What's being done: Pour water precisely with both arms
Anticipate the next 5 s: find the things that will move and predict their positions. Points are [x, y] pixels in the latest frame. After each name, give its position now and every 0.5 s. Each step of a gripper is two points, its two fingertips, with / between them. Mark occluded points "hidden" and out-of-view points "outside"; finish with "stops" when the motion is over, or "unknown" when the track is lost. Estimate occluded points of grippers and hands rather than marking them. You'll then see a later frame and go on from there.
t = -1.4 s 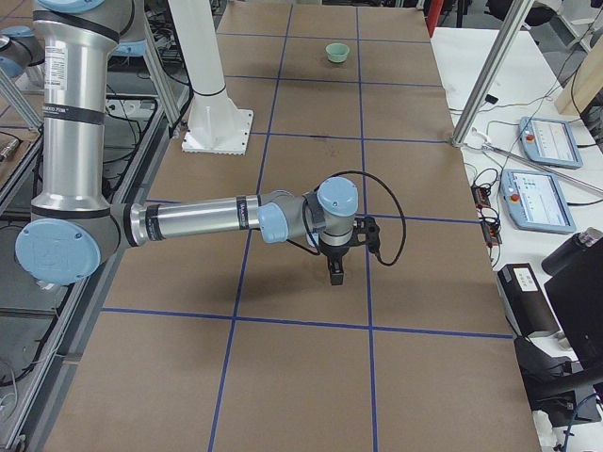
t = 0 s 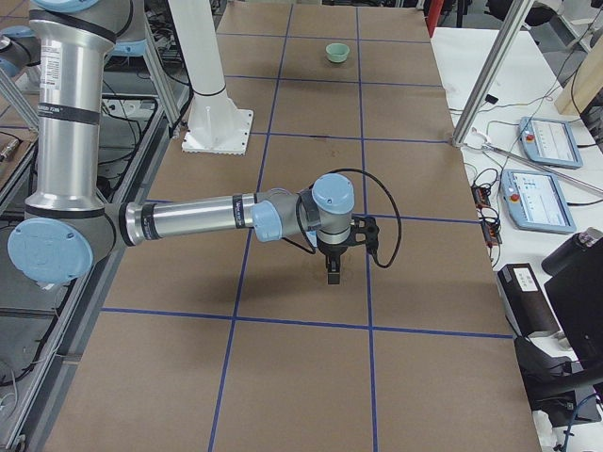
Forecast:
pale green bowl: [337, 53] [337, 53] [337, 53] [337, 53] [337, 53] [337, 53] [341, 58] [345, 66] [347, 79] [342, 112] [340, 128]
robot's left gripper: [331, 3]/[330, 10] [330, 5]/[329, 11] [330, 9]/[328, 16] [332, 21]/[330, 28] [333, 37]/[331, 43] [334, 45]/[333, 51] [333, 51]/[333, 53] [341, 55]/[341, 55] [344, 79]/[344, 79] [337, 115]/[337, 115] [336, 127]/[336, 127]

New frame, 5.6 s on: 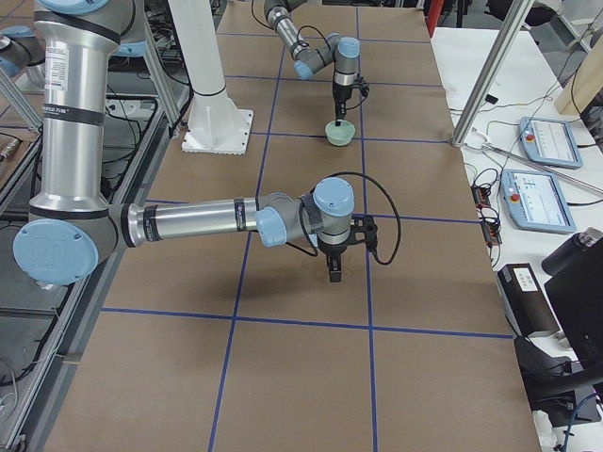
robot's left gripper: [337, 128]/[337, 128] [338, 127]/[338, 127] [338, 126]/[339, 127] [340, 118]/[342, 124] [334, 94]/[338, 101] [333, 90]/[337, 97] stops
robot's right gripper: [331, 248]/[334, 277] [330, 248]/[334, 277] [330, 248]/[334, 277] [330, 248]/[334, 277] [328, 232]/[335, 258] [320, 216]/[328, 240] [310, 223]/[322, 246] [305, 221]/[318, 242] [301, 224]/[315, 243] [303, 223]/[317, 242] [308, 224]/[321, 243]

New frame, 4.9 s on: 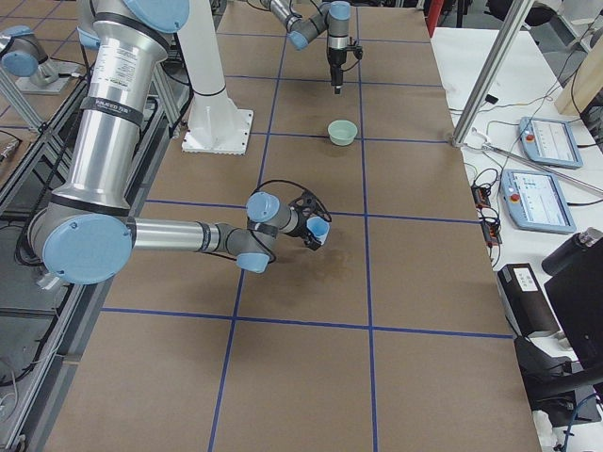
light blue cup: [317, 233] [318, 231] [319, 230] [323, 224] [329, 214] [335, 186] [342, 154] [345, 136] [345, 127] stops
robot's left gripper: [333, 89]/[336, 97] [333, 89]/[336, 97] [333, 89]/[336, 97] [333, 89]/[336, 96] [334, 87]/[338, 94] [336, 85]/[339, 93] [338, 83]/[342, 90] [340, 79]/[344, 87] [339, 79]/[344, 86] [341, 72]/[346, 80] [342, 69]/[346, 76]
robot's right gripper: [306, 224]/[320, 243] [311, 223]/[324, 241] [312, 224]/[324, 241] [314, 225]/[324, 239] [322, 211]/[332, 225] [337, 183]/[346, 196] [343, 150]/[352, 161] [343, 128]/[351, 139] [342, 120]/[350, 130] [342, 122]/[352, 130] [342, 123]/[355, 127]

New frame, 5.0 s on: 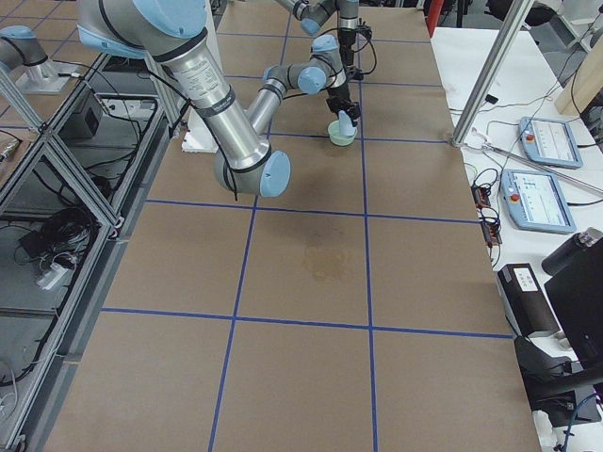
light blue cup: [346, 123] [346, 125] [348, 126] [349, 126] [351, 127] [352, 125] [352, 123] [351, 121] [347, 121] [343, 122] [342, 136]
robot's right gripper: [342, 123]/[355, 127] [342, 128]/[356, 128] [342, 130]/[357, 127] [344, 132]/[359, 127] [345, 134]/[360, 127] [346, 133]/[361, 124] [347, 132]/[360, 121] [348, 130]/[361, 119] [346, 129]/[359, 117] [338, 127]/[351, 119] [338, 138]/[348, 140]

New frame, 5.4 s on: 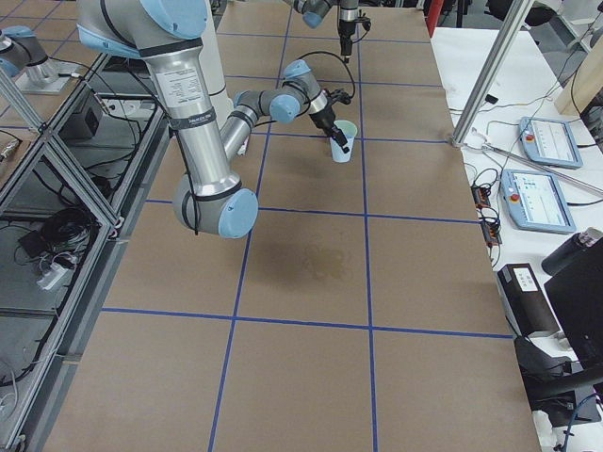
light blue cup: [341, 148] [343, 171] [338, 193] [333, 215] [328, 235] [326, 236] [324, 237] stops
robot's right gripper: [340, 147]/[347, 153] [342, 166]/[346, 177] [336, 203]/[339, 218] [330, 227]/[330, 244] [330, 229]/[328, 246] [327, 230]/[325, 247] [324, 231]/[323, 248] [323, 229]/[322, 251] [322, 221]/[320, 244] [324, 218]/[323, 244] [330, 228]/[332, 255]

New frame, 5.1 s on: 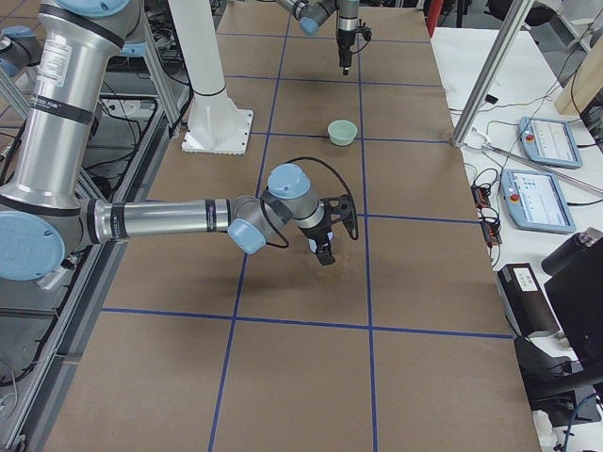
pale green bowl: [342, 133] [342, 133] [342, 132] [342, 121] [343, 110] [340, 94] [334, 74] [329, 54] stops
robot's left gripper: [341, 72]/[344, 79] [338, 101]/[341, 112] [335, 117]/[337, 128] [337, 125]/[337, 128] [343, 117]/[343, 117] [336, 78]/[336, 78] [334, 53]/[334, 54] [329, 48]/[329, 48] [327, 47]/[327, 48] [332, 41]/[330, 45] [340, 31]/[337, 37]
robot's right gripper: [329, 233]/[332, 261] [319, 246]/[326, 276] [315, 249]/[323, 279] [315, 250]/[323, 280] [315, 250]/[323, 280] [316, 250]/[324, 280] [317, 249]/[325, 279] [317, 248]/[325, 279] [316, 248]/[324, 278] [318, 247]/[326, 277] [327, 244]/[335, 274]

